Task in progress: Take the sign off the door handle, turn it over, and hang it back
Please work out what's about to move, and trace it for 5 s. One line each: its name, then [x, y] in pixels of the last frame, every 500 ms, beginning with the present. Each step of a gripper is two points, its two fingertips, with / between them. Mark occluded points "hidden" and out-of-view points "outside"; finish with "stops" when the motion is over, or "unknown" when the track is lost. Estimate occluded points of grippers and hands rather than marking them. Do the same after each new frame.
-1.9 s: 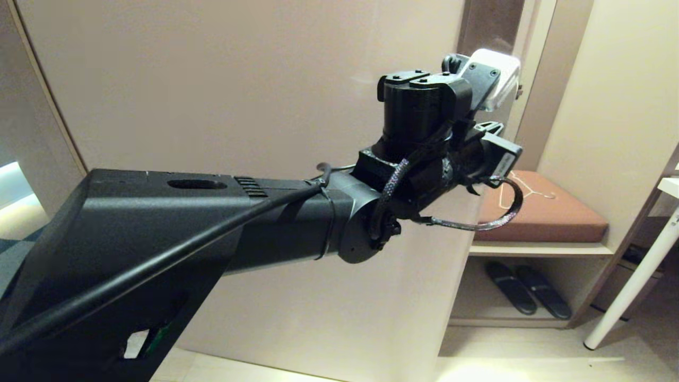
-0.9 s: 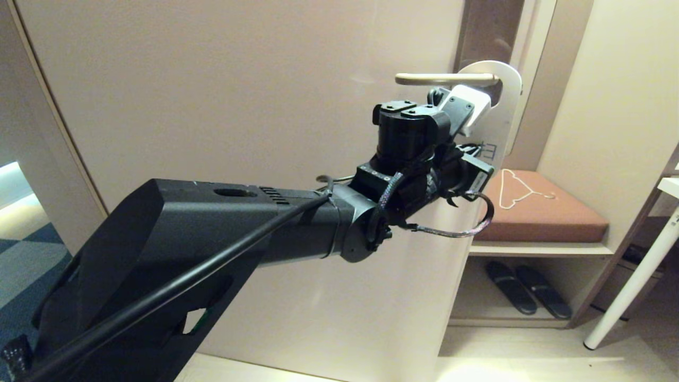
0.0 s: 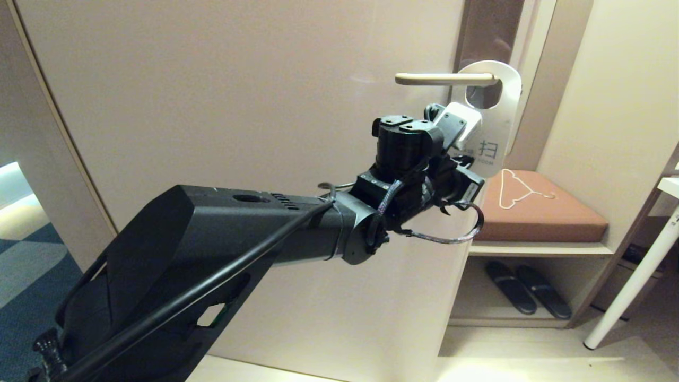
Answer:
robot's left gripper: [471, 160]/[472, 160] [475, 135]/[477, 136] [482, 126]/[483, 127] [494, 147]/[495, 148] [490, 158]/[491, 159] [484, 147]/[485, 147] [451, 128]/[452, 128] [363, 160]/[364, 160] [212, 175]/[213, 176] [128, 233]/[130, 233] [69, 284]/[71, 284]

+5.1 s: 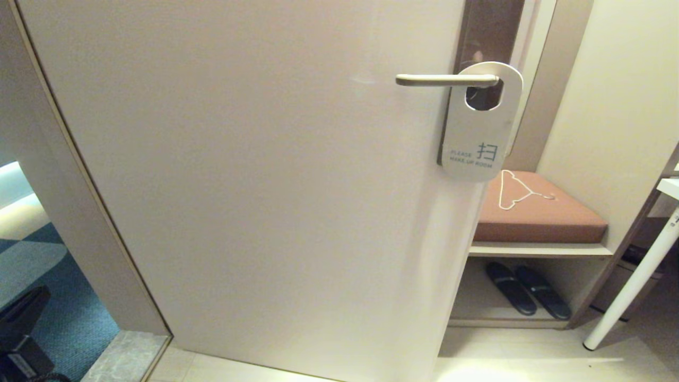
robot's left gripper: [64, 292]/[66, 292] [36, 365]/[38, 365] outside outside stops
robot's right gripper: outside outside outside outside outside outside outside outside [618, 109]/[619, 109] [579, 124]/[579, 124] [570, 134]/[570, 134]

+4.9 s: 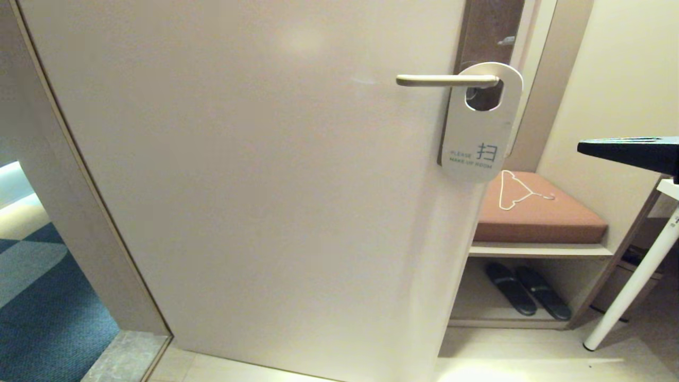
robot's right gripper: [572, 132]/[572, 132] [566, 139]/[572, 136] [549, 148]/[569, 137] [530, 133]/[559, 117] [520, 126]/[551, 108] [507, 135]/[533, 115] [492, 137]/[517, 119] [471, 131]/[494, 115] [464, 133]/[487, 118] [467, 132]/[484, 120] [478, 128]/[478, 128]

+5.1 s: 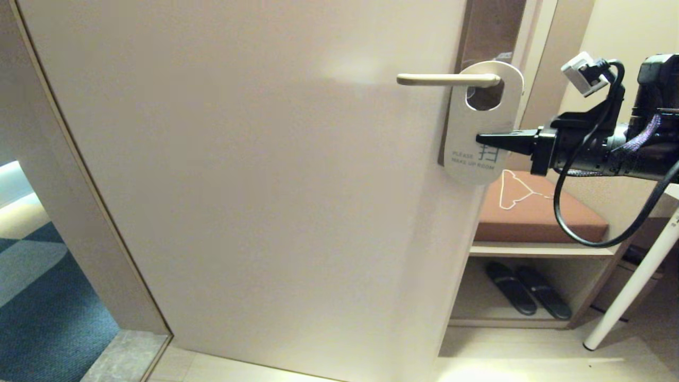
white door hanger sign: [484, 123] [483, 122] [483, 121] [484, 118] [484, 111] [479, 109] [471, 110] [463, 111] [451, 108] [439, 105] [419, 103]
robot's right gripper: [478, 129]/[478, 128] [482, 130]/[482, 130] [475, 128]/[476, 128] [479, 122]/[480, 122] [479, 120]/[480, 120] [473, 114]/[474, 113] [466, 114]/[467, 114] [455, 114]/[456, 114] [446, 114]/[447, 113] [438, 105]/[439, 105] [424, 91]/[425, 90]

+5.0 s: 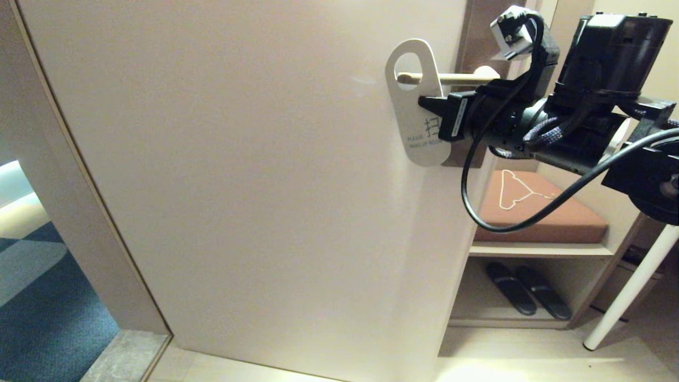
white door hanger sign: [419, 103] [403, 103] [393, 119] [401, 130] [414, 124] [397, 112] [347, 122] [314, 134] [296, 134] [285, 126] [280, 100]
robot's left gripper: outside outside outside outside outside outside outside outside outside outside [77, 242]/[78, 243]
robot's right gripper: [424, 91]/[425, 90] [407, 90]/[408, 90] [398, 105]/[399, 105] [407, 122]/[408, 122] [419, 111]/[420, 111] [411, 92]/[412, 92] [355, 111]/[356, 110] [326, 123]/[326, 123] [307, 122]/[307, 122] [298, 131]/[298, 131] [297, 77]/[298, 77]

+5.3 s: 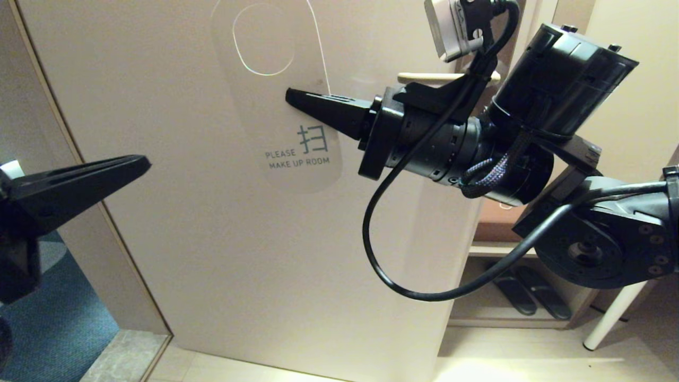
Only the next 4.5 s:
white door hanger sign: [277, 82] [275, 93] [285, 89] [286, 95] [277, 103] [275, 102] [275, 100] [276, 106] [270, 114] [262, 119]
robot's left gripper: [166, 170]/[167, 171] [250, 165]/[250, 166] [271, 171]/[271, 171] [260, 169]/[260, 169] [262, 162]/[262, 163] [260, 168]/[261, 168] [259, 172]/[260, 174] [262, 158]/[266, 173] [275, 162]/[281, 181] [270, 163]/[277, 181]
robot's right gripper: [295, 80]/[296, 80] [294, 91]/[294, 90] [302, 84]/[303, 84] [304, 89]/[305, 89] [292, 98]/[293, 97] [292, 94]/[292, 94] [292, 93]/[293, 92] [290, 92]/[291, 91] [282, 81]/[283, 80] [280, 85]/[280, 85]

